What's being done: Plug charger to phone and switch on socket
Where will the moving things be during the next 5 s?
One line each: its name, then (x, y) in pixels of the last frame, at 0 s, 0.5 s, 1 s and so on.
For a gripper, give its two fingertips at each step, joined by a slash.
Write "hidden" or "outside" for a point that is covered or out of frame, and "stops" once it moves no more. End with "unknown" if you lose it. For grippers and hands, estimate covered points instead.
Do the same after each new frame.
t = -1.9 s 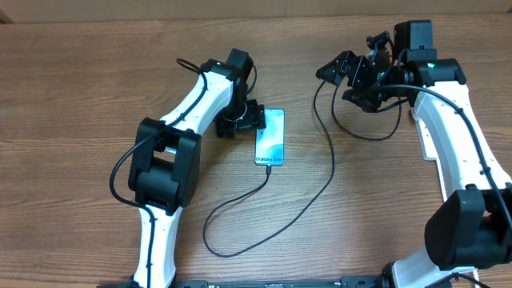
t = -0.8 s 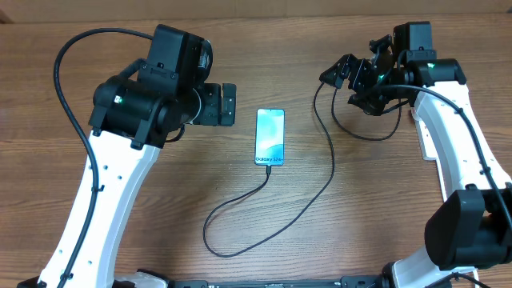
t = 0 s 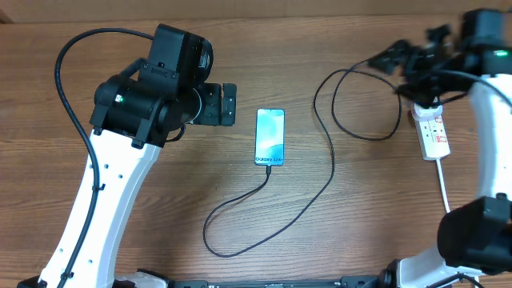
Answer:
robot's right gripper: (377, 64)/(401, 88) (445, 69)/(474, 94) (436, 85)/(465, 108) (428, 92)/(455, 113) (419, 99)/(444, 118) (418, 96)/(443, 115) (413, 97)/(439, 115) (412, 99)/(438, 117) (412, 101)/(438, 119) (412, 101)/(437, 120) (406, 101)/(429, 120)

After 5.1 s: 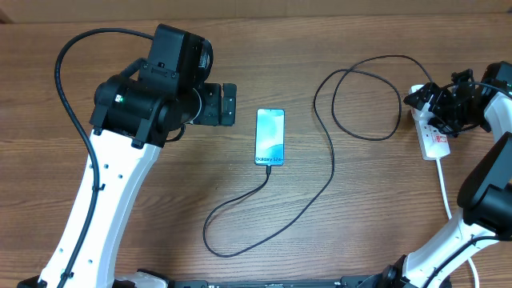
robot's right gripper: (406, 101)/(428, 120) (412, 102)/(437, 123) (414, 100)/(440, 119) stops

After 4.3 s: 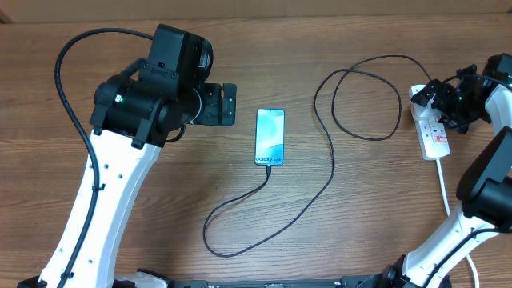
robot's left gripper: (182, 101)/(229, 103) (182, 101)/(229, 103) (182, 101)/(229, 103) (182, 101)/(229, 103) (182, 101)/(229, 103) (182, 101)/(229, 103) (181, 101)/(229, 103) (182, 101)/(229, 103) (182, 101)/(229, 103) (182, 101)/(229, 103) (171, 101)/(220, 104)
robot's right gripper: (413, 99)/(440, 118) (413, 99)/(439, 118) (412, 99)/(438, 118) (412, 99)/(438, 118) (410, 100)/(437, 118) (401, 102)/(426, 121) (420, 101)/(447, 124) (452, 91)/(486, 120) (454, 96)/(488, 126) stops

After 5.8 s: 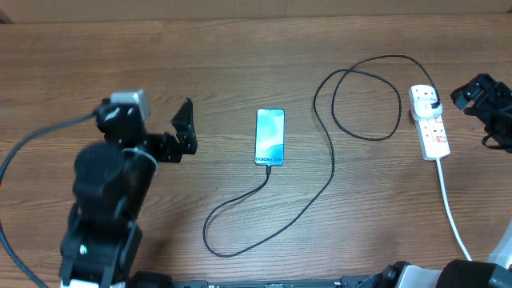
robot's left gripper: (139, 102)/(188, 102) (123, 127)/(173, 133) (125, 153)/(171, 155) (131, 163)/(174, 162) (139, 168)/(182, 170) stops
robot's right gripper: (454, 96)/(489, 126) (454, 96)/(489, 126) (454, 96)/(489, 126) (454, 96)/(489, 126) (454, 96)/(489, 126) (454, 96)/(489, 126) (454, 96)/(489, 126) (454, 96)/(489, 126) (458, 83)/(493, 113) (410, 67)/(450, 81) (371, 114)/(412, 108)

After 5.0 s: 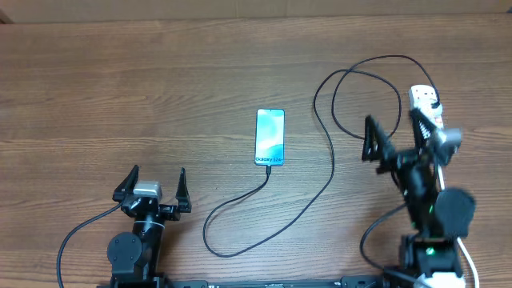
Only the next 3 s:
robot's right gripper: (370, 118)/(411, 111) (362, 152)/(400, 146) (358, 164)/(395, 163) (362, 163)/(401, 159) stops

